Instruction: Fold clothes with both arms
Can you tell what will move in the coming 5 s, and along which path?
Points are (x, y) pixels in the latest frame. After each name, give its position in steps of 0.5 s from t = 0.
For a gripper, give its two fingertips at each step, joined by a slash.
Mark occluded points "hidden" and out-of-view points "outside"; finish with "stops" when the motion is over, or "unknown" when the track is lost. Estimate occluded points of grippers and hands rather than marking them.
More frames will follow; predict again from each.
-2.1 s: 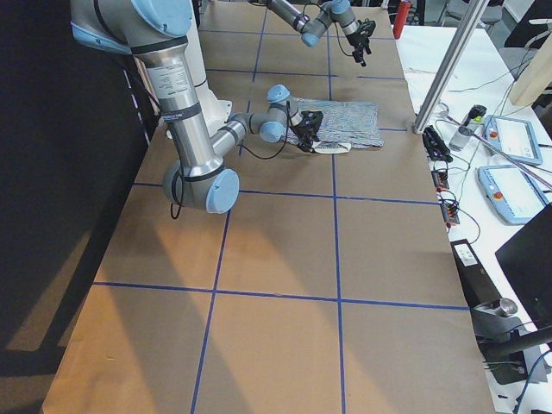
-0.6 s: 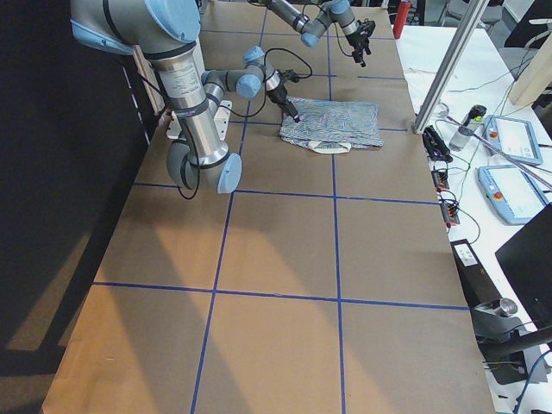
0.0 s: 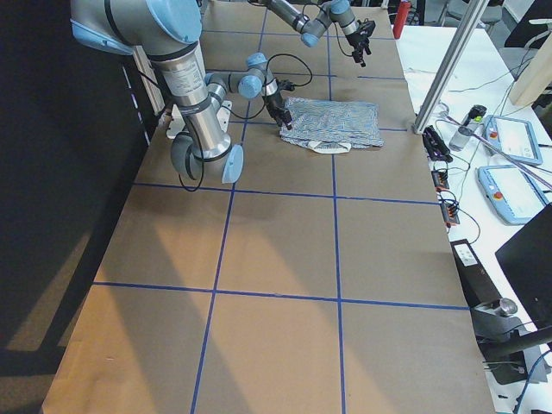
robot's right gripper: (281, 127)/(290, 130) (283, 131)/(287, 132) (286, 129)/(289, 130) (286, 137)/(287, 138) (276, 146)/(279, 148) (276, 134)/(286, 140) (300, 130)/(308, 137) (303, 137)/(312, 143) (303, 141)/(311, 147) (306, 149)/(315, 155) (307, 157)/(318, 163)

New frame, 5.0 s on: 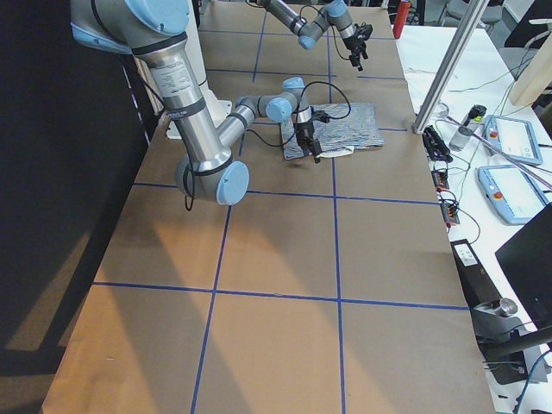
robot's right gripper: (307, 157)/(318, 163) (311, 148)/(321, 155) (323, 131)/(332, 138) (333, 138)/(343, 144) (336, 143)/(346, 149) (343, 156)/(355, 162) (346, 147)/(357, 155) (348, 134)/(356, 142) (349, 132)/(357, 139) (346, 136)/(354, 142) (349, 142)/(358, 147)

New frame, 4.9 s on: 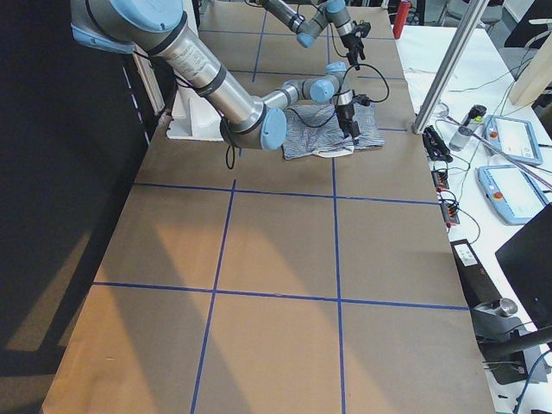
robot's left gripper: (363, 61)/(358, 71) (363, 61)/(358, 71) (362, 62)/(356, 72) (340, 69)/(337, 74) (313, 84)/(313, 88) (296, 97)/(298, 102) (289, 104)/(290, 109) (285, 106)/(286, 111) (284, 107)/(285, 112) (286, 109)/(286, 109) (288, 107)/(288, 107)
robot's right gripper: (347, 140)/(356, 145) (357, 151)/(367, 156) (366, 148)/(378, 155) (351, 131)/(360, 142) (333, 128)/(335, 146) (328, 129)/(327, 148) (328, 130)/(326, 150) (327, 132)/(326, 151) (327, 133)/(326, 152) (327, 134)/(325, 153) (318, 131)/(315, 149)

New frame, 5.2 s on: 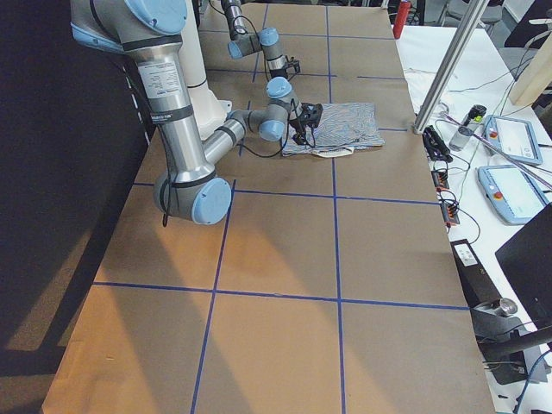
striped shirt: (331, 129) (331, 129) (331, 129) (331, 129) (331, 129) (331, 129) (332, 129) (322, 125) (303, 118) (288, 112) (296, 115)
robot's left gripper: (288, 106)/(288, 106) (288, 106)/(288, 106) (287, 106)/(287, 106) (287, 105)/(287, 105) (288, 105)/(288, 105) (287, 105)/(287, 105) (287, 105)/(287, 105) (287, 103)/(287, 103) (278, 74)/(278, 74) (271, 64)/(271, 64) (292, 69)/(292, 69)
robot's right gripper: (312, 128)/(307, 145) (295, 130)/(289, 139) (289, 137)/(282, 144) (292, 140)/(284, 147) (292, 141)/(285, 147) (293, 141)/(287, 147) (291, 142)/(291, 143) (292, 139)/(291, 139) (273, 114)/(272, 115) (259, 105)/(258, 106) (284, 108)/(283, 108)

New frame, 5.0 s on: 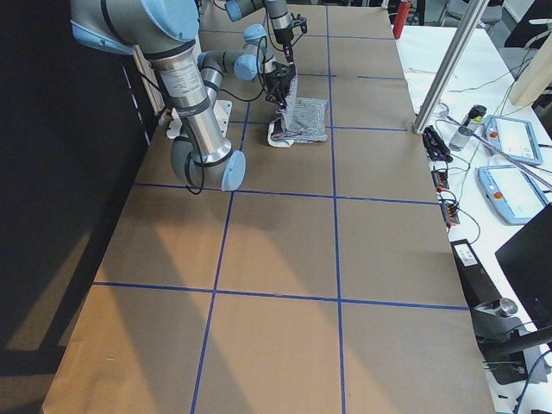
striped shirt: (297, 115) (300, 117) (303, 118) (303, 118) (303, 119) (305, 120) stops
robot's left gripper: (293, 69)/(293, 69) (312, 78)/(312, 78) (324, 89)/(324, 89) (327, 85)/(327, 88) (332, 65)/(328, 74) (331, 64)/(328, 73) (331, 64)/(327, 74) (330, 65)/(327, 74) (327, 76)/(325, 86) (330, 92)/(330, 103) (335, 91)/(335, 104)
robot's right gripper: (285, 108)/(285, 109) (310, 118)/(310, 119) (316, 124)/(315, 125) (317, 123)/(315, 126) (318, 111)/(312, 123) (307, 116)/(302, 128) (313, 122)/(309, 132) (338, 128)/(334, 138) (349, 123)/(346, 134) (348, 126)/(345, 137) (347, 129)/(344, 141)

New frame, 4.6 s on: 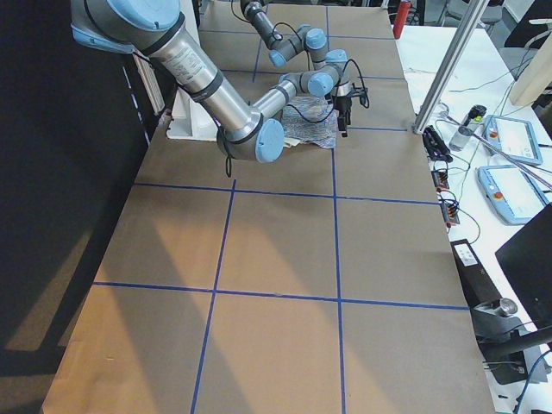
robot's left gripper: (330, 92)/(330, 104) (338, 90)/(337, 102) (353, 63)/(349, 75) (342, 22)/(334, 32) (331, 0)/(324, 10) outside outside/(306, 0) stops
robot's right gripper: (348, 126)/(345, 137) (347, 130)/(344, 141) (346, 141)/(346, 153) (332, 183)/(339, 199) (299, 243)/(307, 266) (271, 271)/(271, 300) (269, 272)/(267, 302) stops

